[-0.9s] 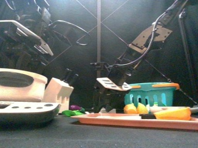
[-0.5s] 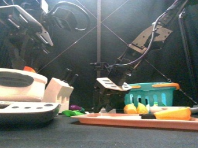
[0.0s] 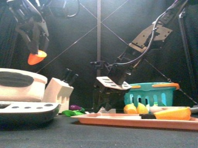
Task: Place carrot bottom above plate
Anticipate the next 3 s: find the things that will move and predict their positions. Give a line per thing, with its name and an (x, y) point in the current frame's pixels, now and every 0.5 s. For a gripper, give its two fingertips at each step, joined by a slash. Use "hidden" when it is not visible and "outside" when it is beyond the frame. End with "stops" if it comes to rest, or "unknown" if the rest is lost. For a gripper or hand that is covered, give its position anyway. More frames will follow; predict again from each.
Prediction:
orange carrot piece: (37, 57) (56, 70) (75, 83) (85, 94) (88, 102) (89, 106) (90, 109)
robot's left gripper: (48, 60)/(41, 52) (63, 68)/(61, 64) (81, 81)/(82, 77) (90, 95)/(94, 93) (91, 100)/(94, 98) (91, 100)/(95, 98) (93, 98)/(98, 95)
robot's right gripper: (94, 107)/(107, 106) (102, 92)/(113, 92) (126, 91)/(137, 91) (126, 91)/(138, 91) (127, 92)/(139, 92) stops

